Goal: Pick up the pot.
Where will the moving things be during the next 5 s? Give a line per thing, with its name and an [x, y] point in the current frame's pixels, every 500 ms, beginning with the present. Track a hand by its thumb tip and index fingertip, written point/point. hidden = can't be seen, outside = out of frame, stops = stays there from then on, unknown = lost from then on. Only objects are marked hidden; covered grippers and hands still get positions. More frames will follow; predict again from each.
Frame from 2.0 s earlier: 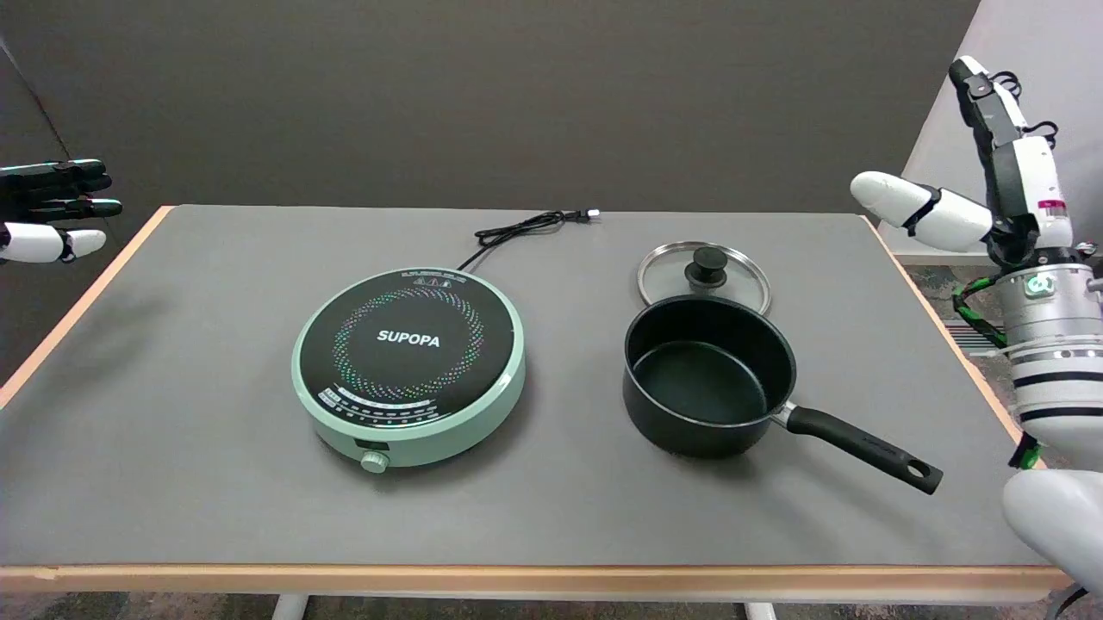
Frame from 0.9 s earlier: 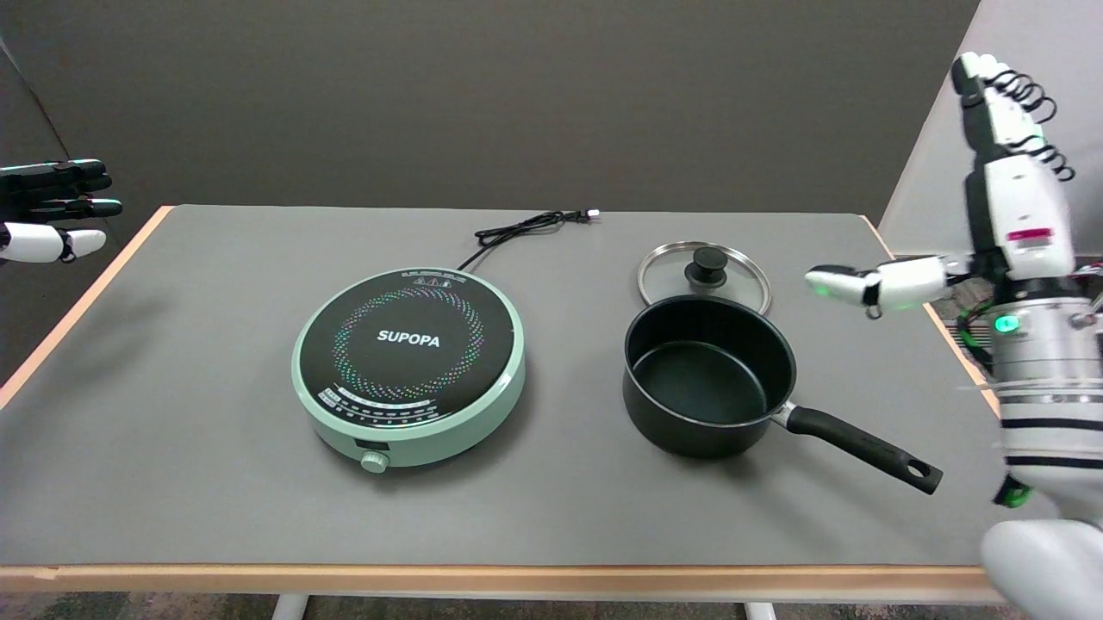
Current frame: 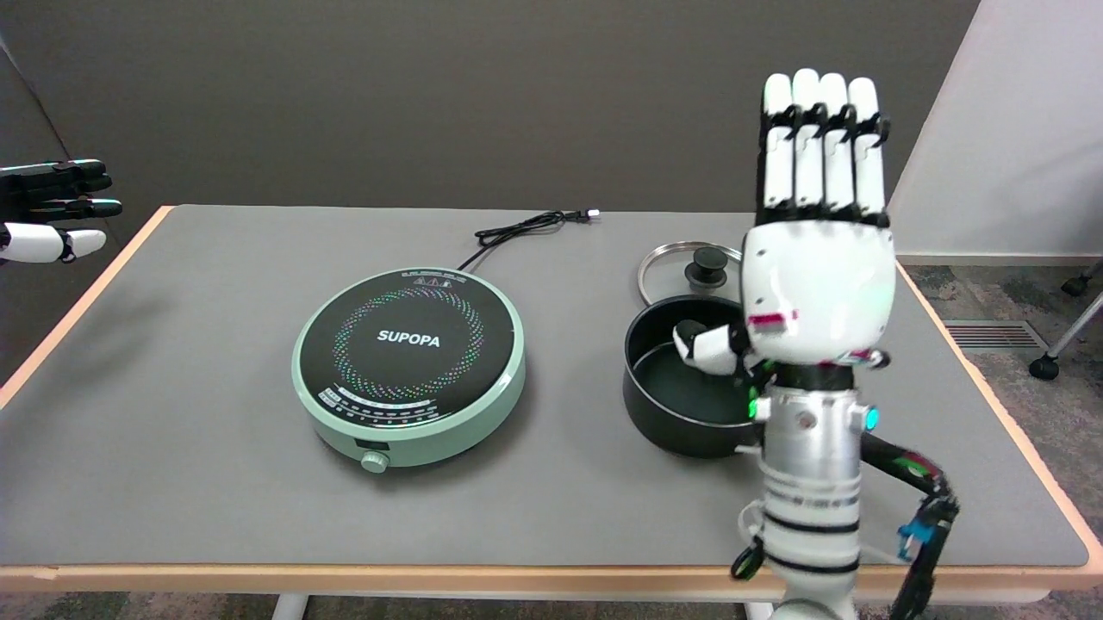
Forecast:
right robot hand: [681, 329]/[777, 77] [681, 400]/[789, 155] [703, 449]/[824, 224] [730, 475]/[876, 260] [753, 493]/[914, 292] [756, 502]/[912, 313] [751, 508]/[894, 327] [753, 513]/[889, 339] [766, 514]/[907, 352] [774, 503]/[919, 349] [772, 482]/[913, 328]

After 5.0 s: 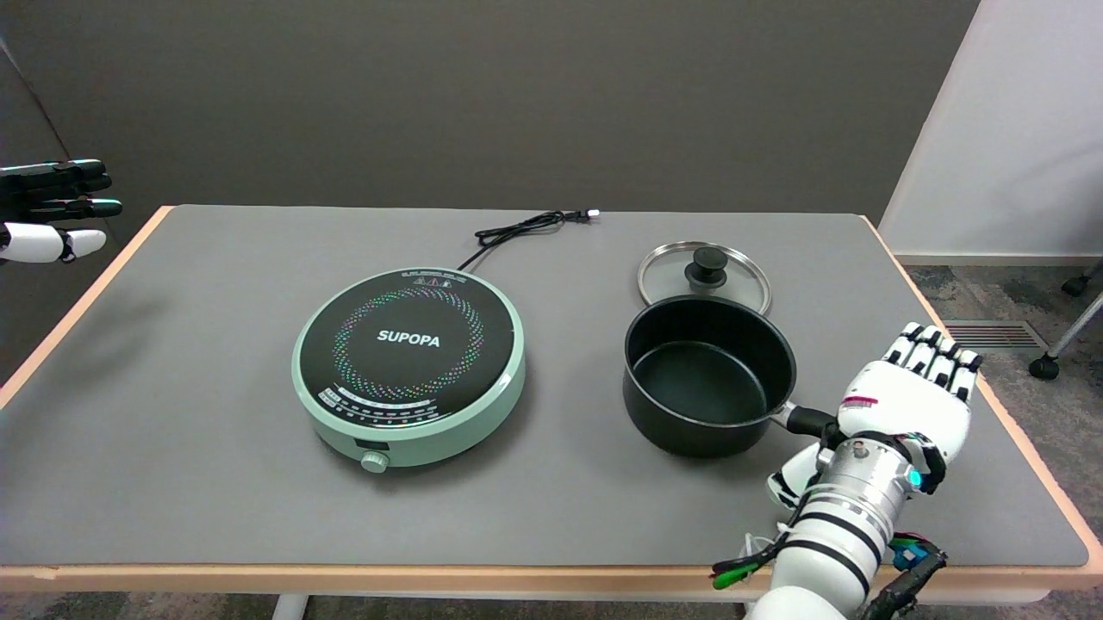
right robot hand: [772, 482]/[913, 327] [763, 483]/[905, 335] [754, 488]/[891, 348] [748, 492]/[880, 359] [748, 487]/[867, 372] [748, 482]/[854, 385] [752, 475]/[847, 396] [752, 472]/[841, 401] [755, 472]/[831, 412] [760, 472]/[820, 426] [766, 470]/[814, 434]

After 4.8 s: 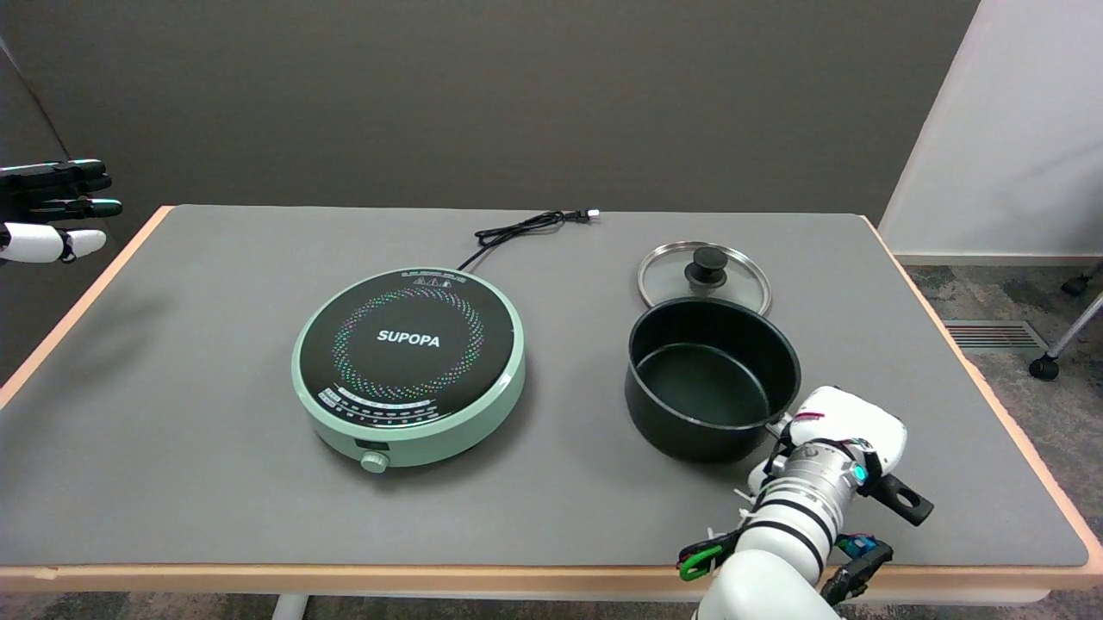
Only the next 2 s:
black saucepan: [729, 389] [731, 387] [731, 376] [729, 351] [691, 300]
right robot hand: [763, 472]/[813, 434] [771, 468]/[816, 434] [775, 454]/[817, 424] [772, 425]/[817, 400] [743, 362]/[781, 338]

